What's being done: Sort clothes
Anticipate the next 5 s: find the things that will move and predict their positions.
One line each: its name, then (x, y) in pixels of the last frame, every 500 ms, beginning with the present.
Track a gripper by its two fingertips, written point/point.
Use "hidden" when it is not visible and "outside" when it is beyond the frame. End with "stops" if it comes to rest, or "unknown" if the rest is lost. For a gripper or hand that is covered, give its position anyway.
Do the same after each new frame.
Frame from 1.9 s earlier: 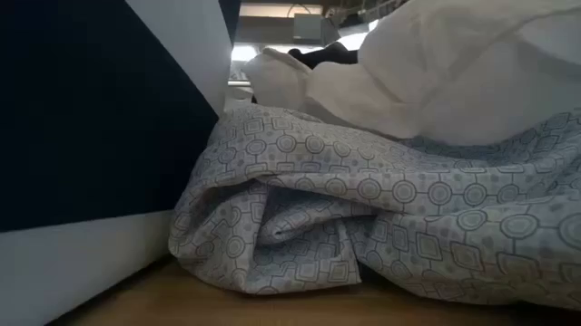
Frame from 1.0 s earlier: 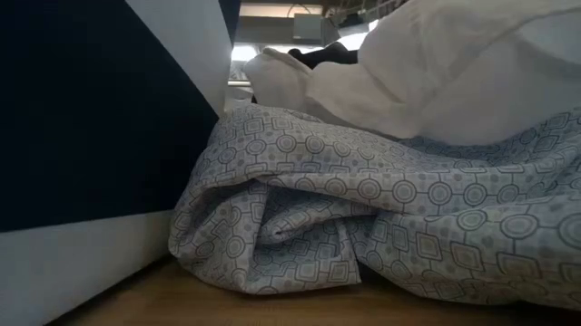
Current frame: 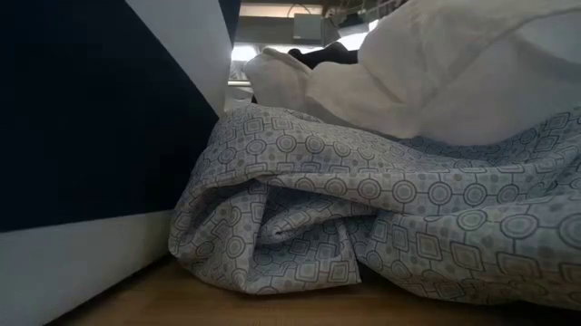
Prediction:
black garment: (316, 80) (316, 80) (316, 80) (316, 80) (316, 80) (316, 80) (316, 80) (317, 82) (317, 84) (318, 81) (322, 61)
black robot gripper: outside outside outside outside outside (233, 21)/(268, 16) (248, 37)/(305, 28) (271, 55)/(310, 48) (294, 73)/(316, 67) (306, 72)/(315, 69) (302, 43)/(312, 39)

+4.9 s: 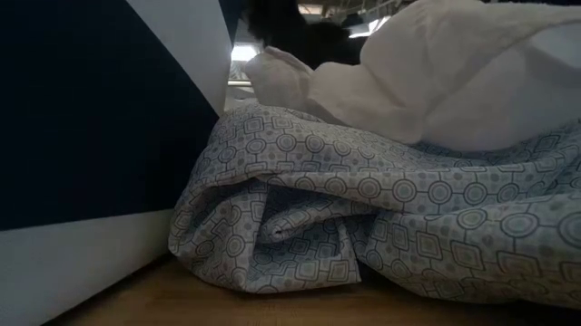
black garment: (321, 67) (325, 38) (317, 41) (308, 43) (300, 45) (298, 45) (298, 44) (308, 32) (357, 18) (394, 21) (403, 31)

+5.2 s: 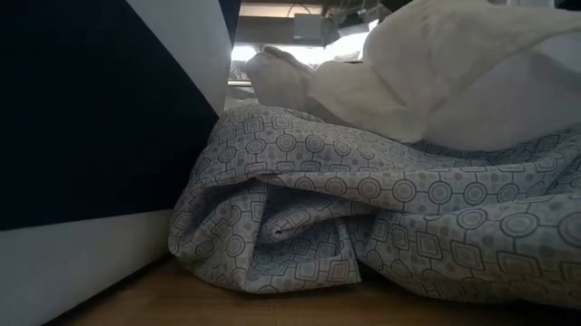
white garment: (438, 81) (438, 81) (438, 81) (438, 81) (438, 81) (438, 81) (437, 80) (436, 79) (431, 77) (428, 81) (414, 81)
black robot gripper: outside outside outside outside outside (368, 53)/(421, 49) (373, 77)/(424, 74) (378, 91)/(422, 89) (384, 101)/(408, 100) (388, 83)/(400, 83) outside

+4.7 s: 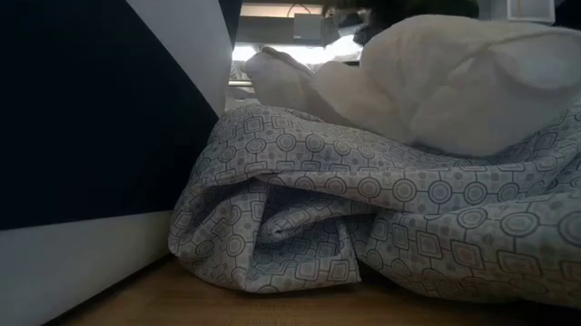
white garment: (428, 85) (404, 78) (380, 71) (356, 63) (383, 68) (406, 73) (410, 78) stops
black robot gripper: (389, 69)/(399, 69) outside outside outside outside outside (419, 22)/(441, 20) (412, 36)/(454, 33) (408, 30)/(452, 27) (407, 20)/(452, 16) outside

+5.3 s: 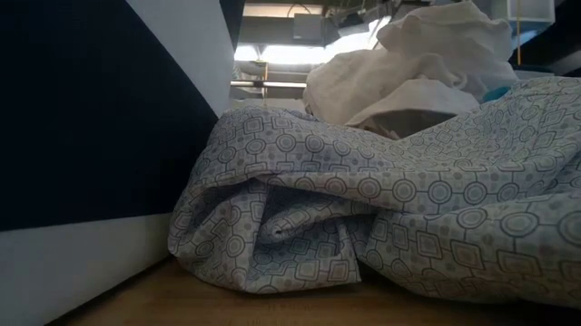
white garment: (412, 78) (410, 82) (408, 87) (407, 91) (406, 85) (404, 69) (419, 60) (418, 72) (413, 85) stops
black robot gripper: outside outside (390, 121)/(405, 139) (391, 129)/(400, 139) (385, 104)/(395, 110) (381, 26)/(391, 29) (409, 14)/(419, 16) (414, 42)/(425, 44) (408, 71)/(427, 74) (403, 83)/(436, 86) (398, 69)/(434, 72)

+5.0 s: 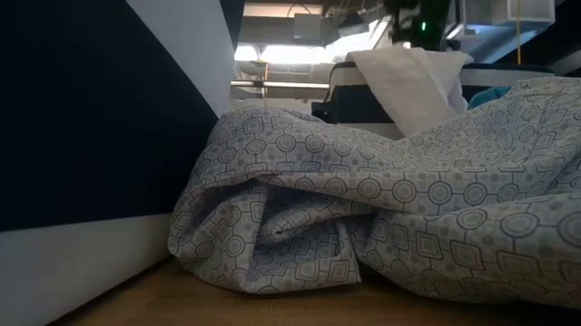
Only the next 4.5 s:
white garment: (412, 88) (412, 88) (412, 88) (412, 88) (412, 88) (412, 88) (412, 88) (411, 89) (412, 71) (405, 54)
black robot gripper: (398, 69)/(434, 72) (392, 18)/(405, 25) (423, 66)/(447, 71) (446, 106)/(480, 109) (440, 110)/(473, 113) (433, 114)/(466, 118) (426, 116)/(455, 120) (412, 114)/(424, 116) (399, 63)/(407, 65) outside

